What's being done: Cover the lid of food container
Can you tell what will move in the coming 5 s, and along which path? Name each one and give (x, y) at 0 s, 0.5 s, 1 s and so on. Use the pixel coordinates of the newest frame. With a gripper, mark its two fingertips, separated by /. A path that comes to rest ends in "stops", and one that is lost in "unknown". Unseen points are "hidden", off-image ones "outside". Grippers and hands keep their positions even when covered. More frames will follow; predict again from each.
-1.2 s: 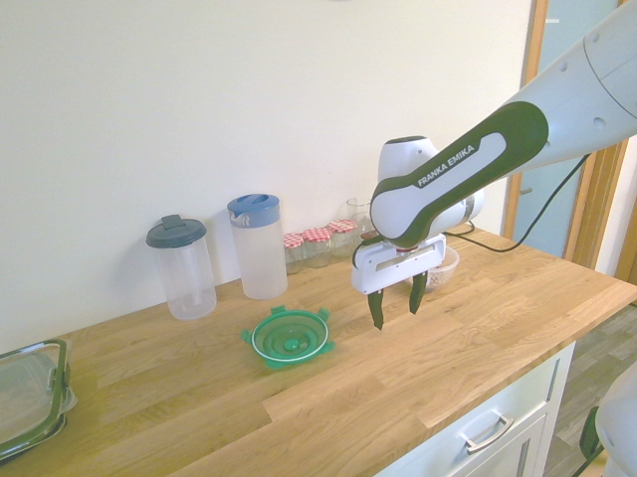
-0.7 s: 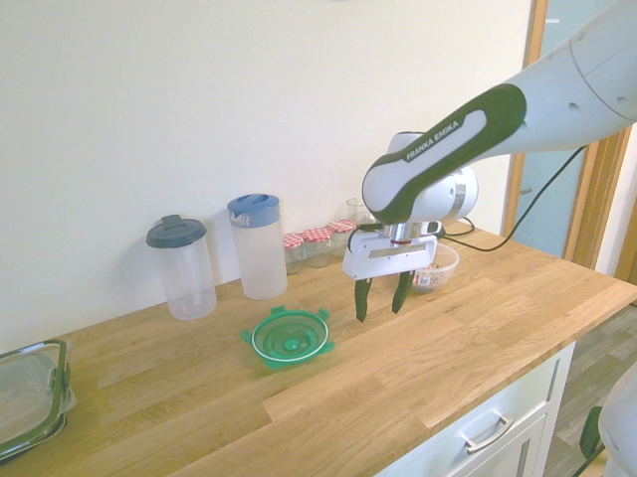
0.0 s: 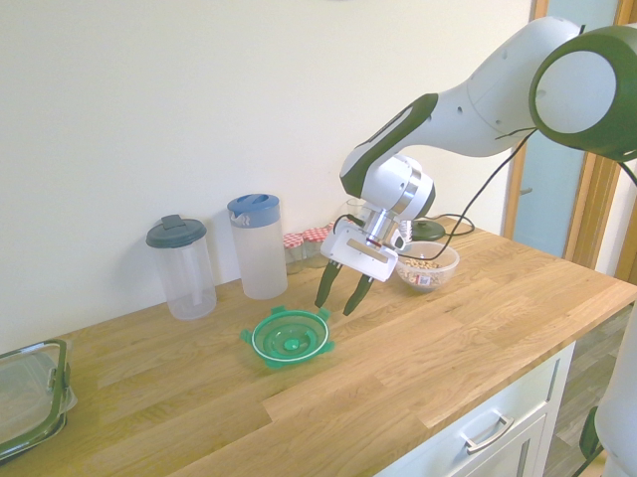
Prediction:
green container lid: (290, 337) (290, 337) (290, 337) (289, 338) (286, 339) (286, 340) (288, 341) (300, 308) (352, 255) (406, 200) (434, 198)
robot gripper: (318, 308)/(345, 315) (300, 315)/(330, 323) (286, 318)/(321, 326) (283, 321)/(319, 328) (288, 329)/(317, 333) (297, 336)/(316, 338) (309, 340)/(316, 341) (321, 299)/(328, 297) (366, 241)/(372, 238) (413, 182)/(418, 177) (436, 181)/(440, 177)

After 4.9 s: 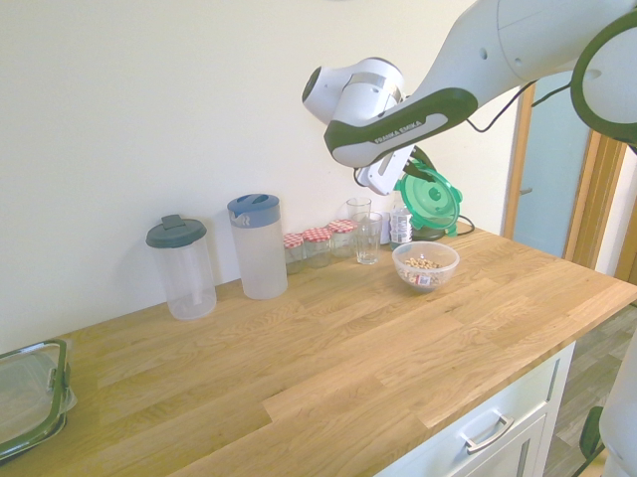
green container lid: (430, 199) (446, 196) (442, 207) (440, 222) (437, 227) (432, 231) (427, 235) (423, 239) (421, 249) (420, 256) (420, 258)
robot gripper: (434, 181)/(438, 176) (442, 183)/(444, 178) (437, 199)/(438, 194) (433, 216)/(434, 211) (429, 223)/(430, 218) (424, 227)/(425, 222) (419, 232)/(420, 227) (414, 238)/(415, 229) (406, 255)/(412, 233) (386, 279)/(403, 251) (365, 300)/(392, 267)

